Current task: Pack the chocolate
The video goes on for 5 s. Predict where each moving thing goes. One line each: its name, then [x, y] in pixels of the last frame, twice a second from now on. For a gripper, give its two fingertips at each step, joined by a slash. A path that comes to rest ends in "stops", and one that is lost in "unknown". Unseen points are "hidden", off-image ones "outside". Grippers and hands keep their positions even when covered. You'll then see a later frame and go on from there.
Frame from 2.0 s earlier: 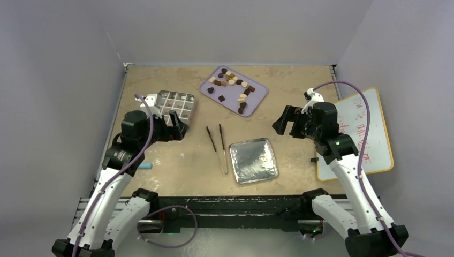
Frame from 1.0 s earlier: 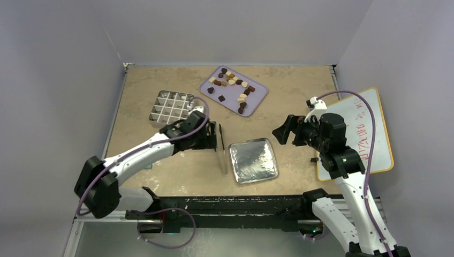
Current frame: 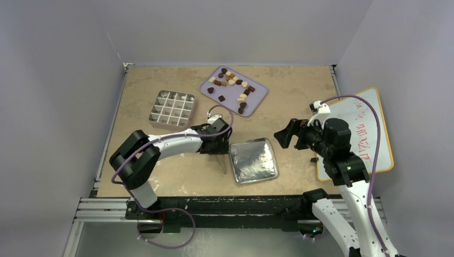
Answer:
metal tongs with black tips: [219, 147] [217, 149] [216, 150] [215, 147] [217, 139] [222, 134] [224, 133] [224, 133] [222, 131] [219, 128] [219, 128]
robot's left gripper: [209, 150]/[225, 150] [207, 151]/[221, 151] [210, 154]/[222, 153] [211, 153]/[219, 153] [213, 140]/[220, 141] [218, 135]/[224, 136] [222, 136]/[228, 138] [222, 137]/[228, 139] [217, 135]/[227, 139] [217, 133]/[224, 135] [216, 135]/[222, 137]
robot's right gripper: [275, 133]/[294, 131] [275, 133]/[294, 131] [275, 133]/[294, 131] [275, 134]/[293, 132] [270, 134]/[286, 133] [258, 126]/[269, 131] [237, 122]/[246, 133] [225, 121]/[231, 128] [226, 122]/[228, 126] stops

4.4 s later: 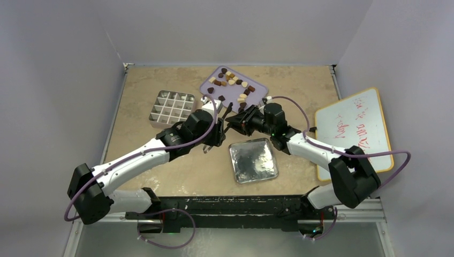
metal tongs with black tips: [219, 128] [219, 128] [218, 128] [221, 121] [231, 109] [234, 108] [233, 112] [233, 114] [233, 114] [227, 109] [194, 99]
dark chocolate piece: [240, 111] [240, 111] [240, 111] [240, 111] [240, 111] [240, 111] [240, 111] [241, 110] [241, 109] [235, 100] [205, 91]
robot's left gripper: [217, 134]/[225, 136] [217, 135]/[222, 137] [215, 137]/[220, 139] [215, 123]/[223, 126] [230, 112]/[237, 114] [231, 117]/[237, 119] [228, 119]/[234, 121] [229, 121]/[236, 122] [230, 122]/[234, 123] [226, 113]/[230, 114] [194, 105]/[199, 105]
robot's right gripper: [226, 120]/[227, 124] [225, 121]/[226, 124] [227, 123]/[230, 130] [250, 124]/[262, 134] [270, 135]/[285, 141] [268, 137]/[285, 142] [268, 136]/[284, 141] [267, 135]/[283, 140] [267, 135]/[283, 140] [265, 135]/[281, 140] [263, 136]/[279, 140]

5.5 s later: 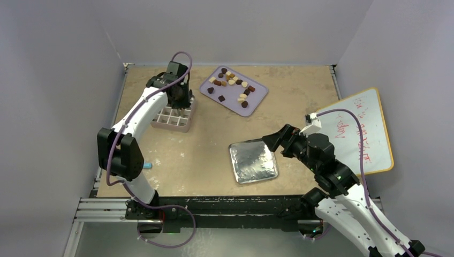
metal tongs with black tips: [184, 102] [185, 102] [187, 102] [208, 105] [230, 108] [232, 115] [234, 121] [234, 121] [234, 120] [231, 116] [228, 112]
robot's left gripper: [183, 108]/[188, 107] [181, 109]/[189, 109] [183, 106]/[190, 106] [196, 100]/[203, 101] [223, 113]/[230, 115] [228, 113]/[235, 115] [229, 113]/[238, 116] [224, 122]/[236, 126] [225, 124]/[235, 128] [227, 126]/[232, 128] [226, 115]/[232, 117]
robot's right gripper: [263, 137]/[279, 141] [263, 137]/[279, 141] [264, 137]/[280, 141] [265, 137]/[281, 140] [266, 137]/[282, 140] [267, 137]/[284, 139] [266, 137]/[283, 139] [265, 137]/[282, 139] [264, 137]/[280, 140] [259, 136]/[275, 139] [248, 129]/[262, 137]

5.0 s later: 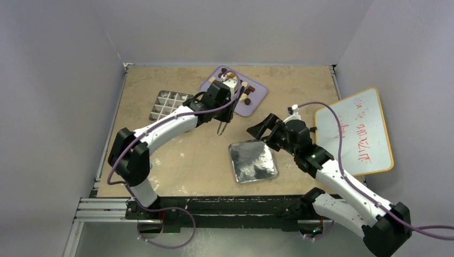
metal tongs with black tips: [228, 111] [229, 116] [229, 118] [227, 118] [230, 113] [235, 107] [237, 104] [239, 105] [240, 105] [240, 104] [228, 95]
round dark chocolate: [247, 102] hidden hidden [247, 102] [247, 102] [247, 102] [247, 102] [248, 101] [250, 100] [250, 97] [238, 87]
robot's left gripper: [226, 115]/[232, 117] [226, 120]/[232, 122] [228, 123]/[233, 125] [227, 121]/[231, 124] [227, 116]/[232, 119] [236, 104]/[241, 107] [233, 106]/[238, 108] [235, 108]/[241, 109] [238, 106]/[244, 108] [239, 106]/[243, 107] [227, 97]/[231, 98]
robot's right gripper: [248, 129]/[261, 137] [240, 110]/[252, 120] [235, 110]/[247, 119] [236, 114]/[245, 120] [245, 113]/[259, 121] [265, 125]/[282, 132] [270, 129]/[287, 135] [272, 128]/[291, 133] [274, 129]/[293, 134] [274, 130]/[293, 135] [270, 133]/[288, 136]

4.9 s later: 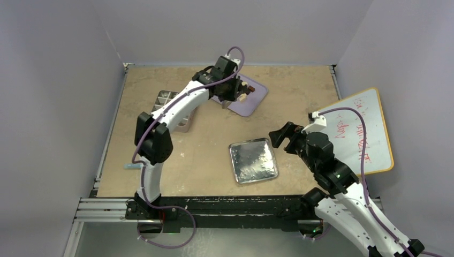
metal tongs with black tips: [233, 95] [188, 96] [177, 98] [178, 99] [177, 97] [184, 95] [198, 95] [212, 95] [221, 97] [229, 100] [232, 103]
round dark chocolate: [245, 87] [195, 88] [182, 91] [183, 96] [183, 97] hidden hidden hidden hidden hidden hidden
robot's left gripper: [231, 98]/[235, 99] [184, 97]/[189, 96] [175, 102]/[179, 101] [175, 104]/[181, 103] [175, 98]/[181, 97] [174, 99]/[180, 97] [175, 99]/[182, 98] [205, 95]/[212, 95] [222, 103]/[228, 104] [225, 101]/[232, 103] [229, 105]/[233, 106]

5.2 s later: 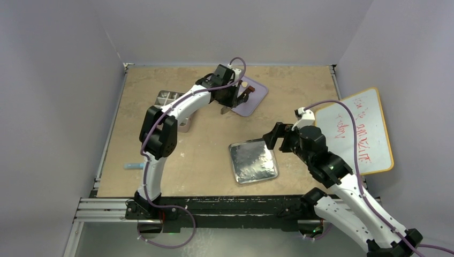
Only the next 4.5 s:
metal tongs with black tips: [234, 104] [228, 99] [190, 88] [169, 91] [169, 92] [175, 90] [185, 86] [205, 91] [212, 97] [214, 97]
robot's left gripper: [232, 105]/[235, 106] [226, 101]/[230, 102] [189, 85]/[194, 85] [168, 95]/[172, 94] [167, 97]/[173, 96] [167, 97]/[173, 96] [179, 88]/[184, 87] [203, 94]/[209, 94] [209, 98]/[215, 99] [210, 99]/[216, 100]

